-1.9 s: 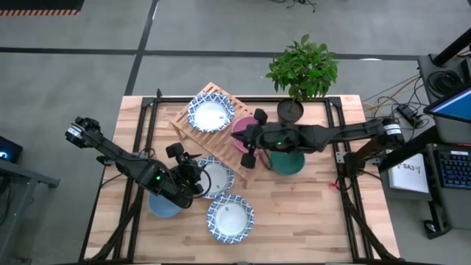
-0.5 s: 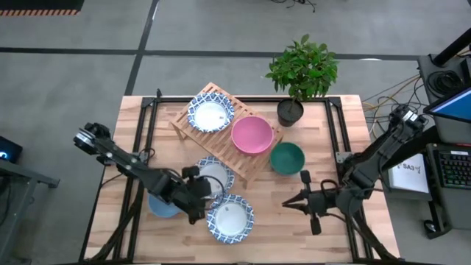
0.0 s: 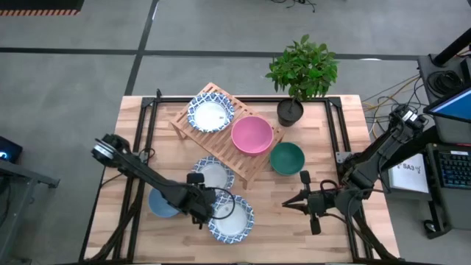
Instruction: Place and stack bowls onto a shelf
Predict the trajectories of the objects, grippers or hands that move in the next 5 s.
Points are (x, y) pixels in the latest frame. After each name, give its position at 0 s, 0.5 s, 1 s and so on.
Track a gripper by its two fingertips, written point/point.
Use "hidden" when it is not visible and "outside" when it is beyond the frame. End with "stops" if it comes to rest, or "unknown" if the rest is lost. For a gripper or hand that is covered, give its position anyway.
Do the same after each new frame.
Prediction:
blue and white patterned bowl: (213, 177) (211, 178) (212, 184) (217, 149) (215, 102) (209, 94) (208, 106) stops
robot's left gripper: (206, 193)/(207, 201) (206, 196)/(206, 196) (205, 201)/(205, 201) (204, 182)/(204, 182) (208, 112)/(208, 112) (205, 110)/(205, 110) (205, 119)/(205, 119) (206, 123)/(207, 126) (204, 125)/(208, 133) (215, 158)/(218, 168) (208, 171)/(211, 179)
robot's right gripper: (282, 205)/(282, 205) (282, 205)/(282, 205) (282, 204)/(282, 204) (282, 205)/(282, 205) (283, 205)/(283, 205) (283, 205)/(283, 205) (283, 205)/(283, 205) (283, 205)/(283, 205) (283, 205)/(283, 205) (282, 199)/(282, 199) (281, 189)/(281, 189)

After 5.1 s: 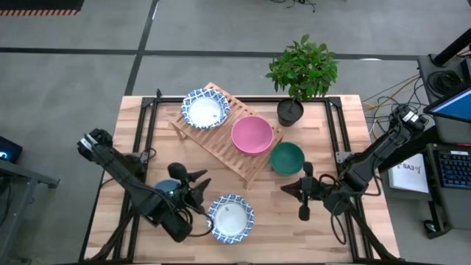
green bowl: (287, 158) (287, 158) (287, 158) (287, 158) (287, 158) (287, 158) (287, 158) (276, 156) (263, 153) (249, 150) (252, 128)
robot's left gripper: (207, 170)/(210, 177) (204, 169)/(205, 173) (209, 203)/(208, 205) (199, 172)/(199, 175) stops
robot's right gripper: (281, 188)/(281, 188) (277, 179)/(277, 179) (276, 180)/(276, 180) (274, 183)/(274, 183) (279, 177)/(279, 177) (278, 177)/(280, 172) (280, 175)/(283, 168) (279, 175)/(279, 175) (265, 207)/(265, 207) (247, 191)/(247, 191) (254, 143)/(254, 143)

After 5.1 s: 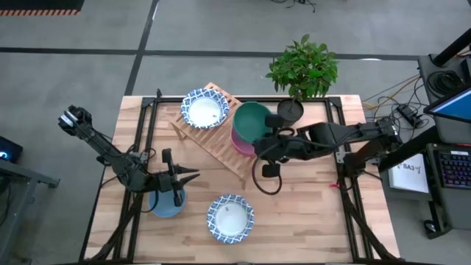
green bowl: (253, 122) (252, 129) (251, 134) (251, 132) stops
robot's left gripper: (199, 171)/(199, 173) (199, 171)/(199, 173) (199, 171)/(199, 173) (199, 171)/(199, 173) (199, 171)/(199, 173) (199, 171)/(199, 173) (198, 166)/(198, 168) (211, 183)/(211, 185) (219, 203)/(219, 205) (221, 198)/(221, 200) (219, 191)/(221, 195)
robot's right gripper: (254, 144)/(254, 143) (253, 146)/(254, 141) (241, 156)/(242, 151) (238, 144)/(238, 144) (237, 140)/(237, 140) (240, 143)/(240, 143) (270, 185)/(270, 185) (281, 204)/(281, 204) (284, 203)/(284, 203) stops

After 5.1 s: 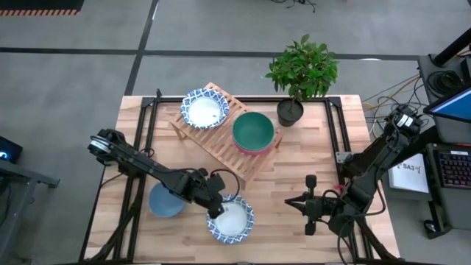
blue and white patterned bowl: (230, 219) (230, 219) (230, 219) (231, 219) (231, 219) (226, 224) (226, 213) (215, 191) (188, 95) (194, 96) (202, 107)
robot's left gripper: (219, 191)/(221, 196) (219, 189)/(222, 195) (220, 191)/(222, 195) (218, 192)/(220, 200) (221, 198)/(222, 202) (223, 201)/(223, 201) (220, 193)/(220, 193) (207, 168)/(207, 168) (164, 82)/(164, 82) (176, 82)/(176, 82) (184, 89)/(186, 90)

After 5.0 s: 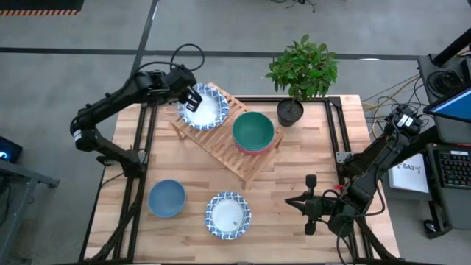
light blue bowl: (166, 198) (166, 198) (166, 198) (166, 198) (166, 199) (180, 199) (211, 169) (227, 149) (239, 133) (249, 123) (253, 128)
robot's left gripper: (184, 89)/(186, 90) (188, 99)/(194, 105) (192, 170)/(195, 176) (181, 203)/(187, 207) (181, 204)/(185, 206) (188, 219)/(188, 219) (212, 196)/(212, 196) (236, 149)/(236, 149) (244, 141)/(244, 141) (243, 139)/(243, 141) (246, 136)/(246, 141)

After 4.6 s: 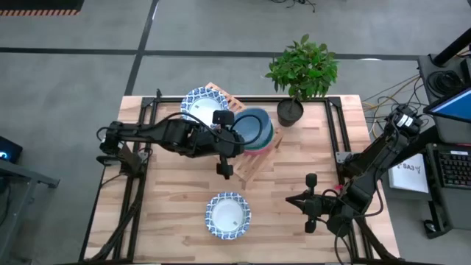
blue and white patterned bowl: (228, 216) (228, 216) (228, 216) (228, 216) (228, 216) (227, 217) (224, 222) (218, 199) (206, 134) (204, 118) (204, 113)
robot's left gripper: (243, 139)/(243, 141) (250, 137)/(250, 143) (234, 184)/(234, 189) (214, 209)/(214, 213) (214, 199)/(214, 203) (214, 194)/(216, 202) (213, 200)/(215, 204) (213, 209)/(213, 209) (193, 137)/(193, 137) (172, 86)/(172, 86) (186, 95)/(186, 95)

